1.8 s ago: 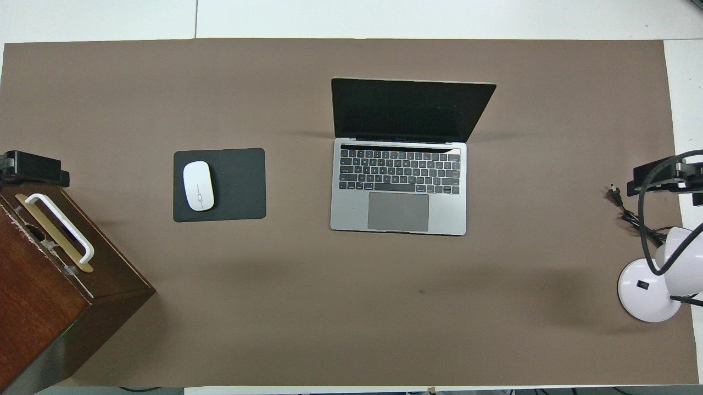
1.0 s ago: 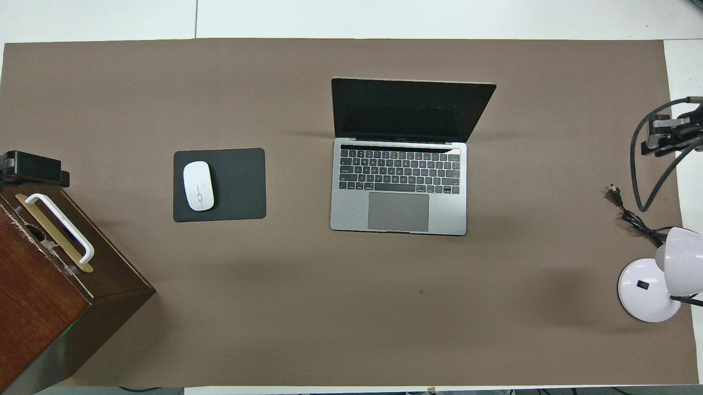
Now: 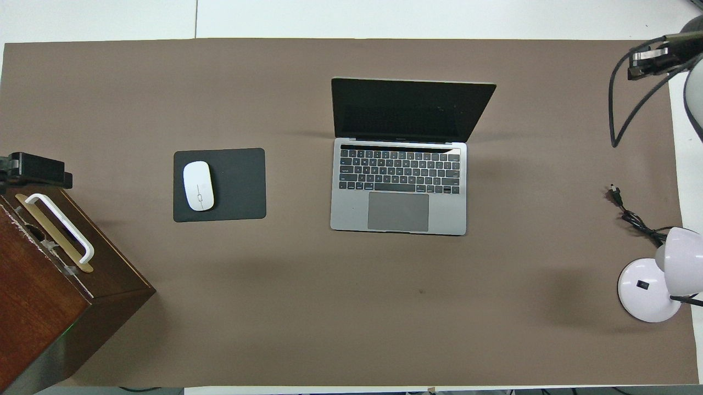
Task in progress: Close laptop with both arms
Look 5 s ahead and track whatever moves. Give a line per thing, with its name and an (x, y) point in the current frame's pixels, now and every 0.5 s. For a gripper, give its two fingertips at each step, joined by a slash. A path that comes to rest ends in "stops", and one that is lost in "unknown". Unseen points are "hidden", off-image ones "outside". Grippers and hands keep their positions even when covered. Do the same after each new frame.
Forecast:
silver laptop: (403, 155) (403, 155) (403, 155) (403, 155) (403, 155) (403, 155) (403, 155) (403, 155) (403, 159) (403, 170) (402, 182)
robot's left gripper: (62, 178)/(10, 183) (41, 178)/(34, 178) (37, 152)/(37, 152) (87, 126)/(86, 126) (154, 133)/(154, 133) (216, 145)/(216, 145) (274, 157)/(273, 157) (313, 176)/(313, 175) (335, 198)/(335, 198) (342, 209)/(341, 209) (341, 210)/(341, 210)
robot's right gripper: (616, 49)/(615, 49) (553, 21)/(553, 21) (475, 33)/(475, 33) (448, 40)/(448, 40) (417, 51)/(417, 51) (414, 52)/(414, 52) (412, 53)/(412, 53) (413, 59)/(413, 59) (406, 77)/(405, 77) (399, 106)/(399, 106) (384, 146)/(384, 146)

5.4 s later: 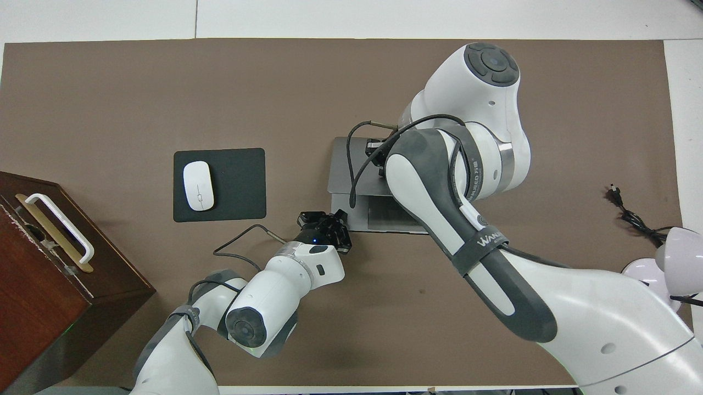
robot's right gripper: (383, 168)/(383, 168) (389, 185)/(389, 185) (393, 195)/(393, 195) (395, 199)/(394, 199) (391, 204)/(391, 204) (392, 205)/(391, 205) (392, 206)/(392, 206) (389, 209)/(389, 209) (391, 209)/(390, 209) (397, 207)/(397, 206) (409, 202)/(408, 202)

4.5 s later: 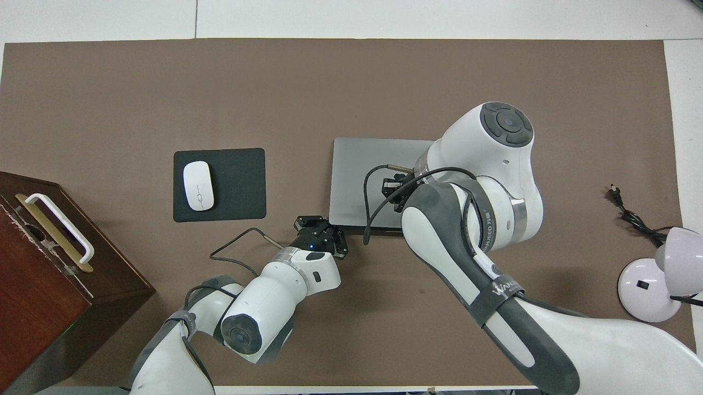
robot's left gripper: (337, 215)/(337, 215) (337, 215)/(336, 215) (325, 217)/(324, 217) (293, 231)/(293, 231) (238, 236)/(237, 235) (196, 219)/(158, 213) (129, 203)/(79, 205) (86, 181)/(31, 186) (54, 162)/outside (63, 175)/(2, 180) (63, 171)/(2, 175)
robot's right gripper: (398, 206)/(397, 206) (410, 202)/(409, 202) (418, 195)/(418, 194) (475, 173)/(475, 173) (554, 168)/(548, 167) (606, 173)/(569, 174) (674, 171)/(615, 176) outside/(639, 186) outside/(641, 189) stops

